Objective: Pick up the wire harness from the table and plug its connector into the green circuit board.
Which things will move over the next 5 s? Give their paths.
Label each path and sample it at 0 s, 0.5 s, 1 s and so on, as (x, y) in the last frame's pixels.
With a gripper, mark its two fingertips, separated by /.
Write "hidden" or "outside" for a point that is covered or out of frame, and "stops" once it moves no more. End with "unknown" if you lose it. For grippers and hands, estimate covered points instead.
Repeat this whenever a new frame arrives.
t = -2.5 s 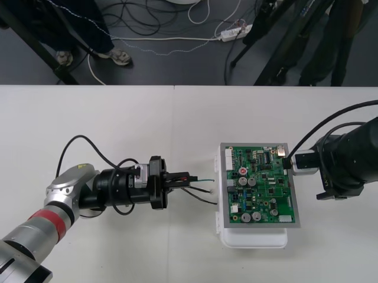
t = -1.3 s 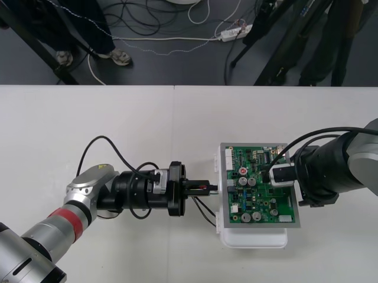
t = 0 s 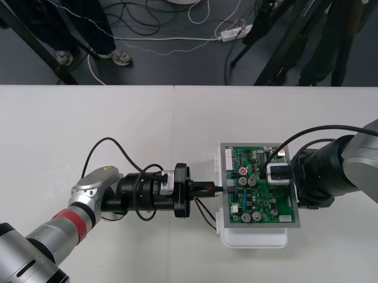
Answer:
robot's left gripper: (211, 195)/(211, 190) (213, 196)/(213, 192) (216, 197)/(215, 192) (216, 196)/(215, 192) (216, 196)/(216, 192) (216, 196)/(216, 191) (216, 196)/(216, 191) (216, 195)/(216, 191) (219, 194)/(219, 190) stops

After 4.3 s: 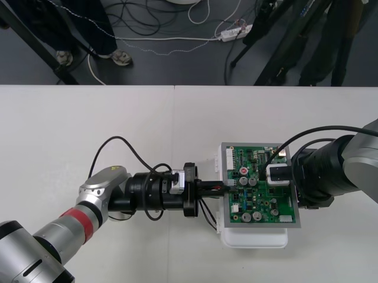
robot's left gripper: (220, 194)/(220, 190) (220, 194)/(220, 190) (220, 201)/(220, 182) (219, 203)/(218, 177) (183, 192)/(184, 168) (133, 171)/(136, 146) (93, 129)/(98, 101) (81, 96)/(85, 66) (70, 78)/(73, 44) stops
robot's right gripper: (296, 200)/(290, 163) (296, 200)/(290, 163) (296, 200)/(290, 163) (296, 200)/(290, 163) (295, 200)/(290, 163) (295, 200)/(290, 163) (299, 196)/(294, 158) (307, 182)/(302, 142) (304, 176)/(294, 129) (309, 157)/(294, 105) (319, 142)/(303, 87)

